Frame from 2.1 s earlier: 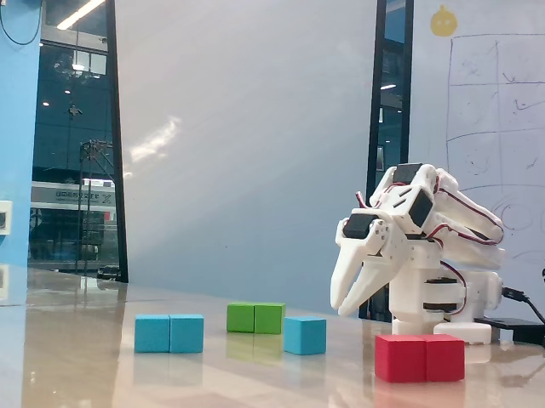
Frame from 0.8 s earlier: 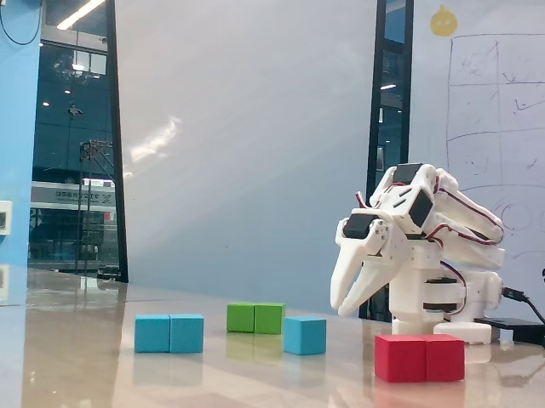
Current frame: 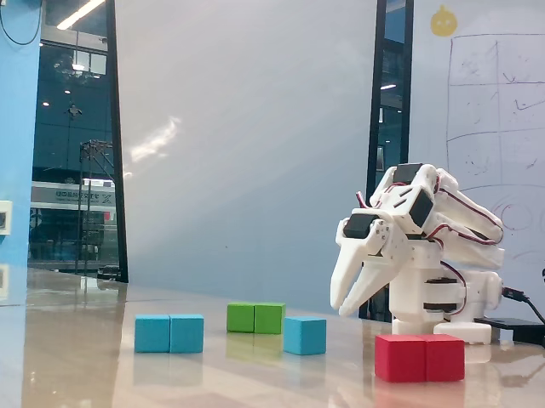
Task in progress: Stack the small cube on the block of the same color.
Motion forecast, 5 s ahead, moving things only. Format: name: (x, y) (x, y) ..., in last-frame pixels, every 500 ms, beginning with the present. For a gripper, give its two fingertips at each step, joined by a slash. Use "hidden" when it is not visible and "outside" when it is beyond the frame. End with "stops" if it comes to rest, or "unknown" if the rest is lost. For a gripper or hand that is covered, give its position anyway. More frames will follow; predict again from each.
small blue cube: (305, 335) (305, 335) (305, 335) (305, 335) (305, 335) (305, 335) (305, 335) (292, 300) (251, 257) (197, 280) (192, 287)
gripper: (341, 314)/(338, 310) (338, 272)/(335, 269) (336, 288)/(332, 287) (331, 305)/(312, 300) (320, 328)/(279, 327) (319, 342)/(281, 344) (311, 344)/(289, 343) (295, 317)/(272, 312) (258, 252)/(234, 243) (206, 289)/(180, 285) (195, 303)/(169, 299)

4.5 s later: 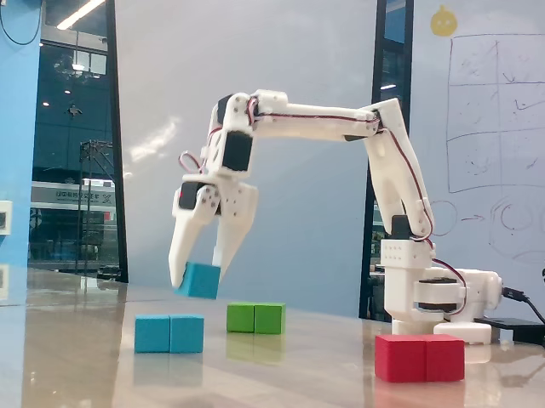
small blue cube: (197, 280) (192, 287) (187, 293) (187, 295) (189, 296) (186, 297) (183, 300) stops
gripper: (206, 289)/(180, 285) (195, 303)/(169, 299) (195, 303)/(168, 299) (197, 304)/(170, 300) (198, 305)/(171, 300) (198, 309)/(172, 306) (192, 311)/(165, 307) (193, 318)/(146, 313) (193, 317)/(138, 310) (185, 312)/(133, 306) (184, 306)/(133, 299)

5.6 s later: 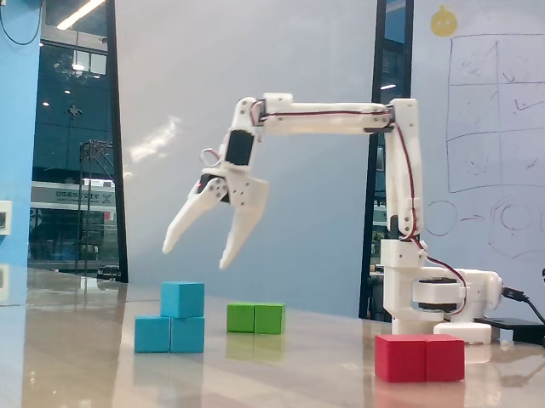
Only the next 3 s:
gripper: (216, 268)/(166, 255) (260, 251)/(243, 244) (311, 261)/(308, 259) (329, 290)/(325, 287) (335, 312)/(332, 308) stops

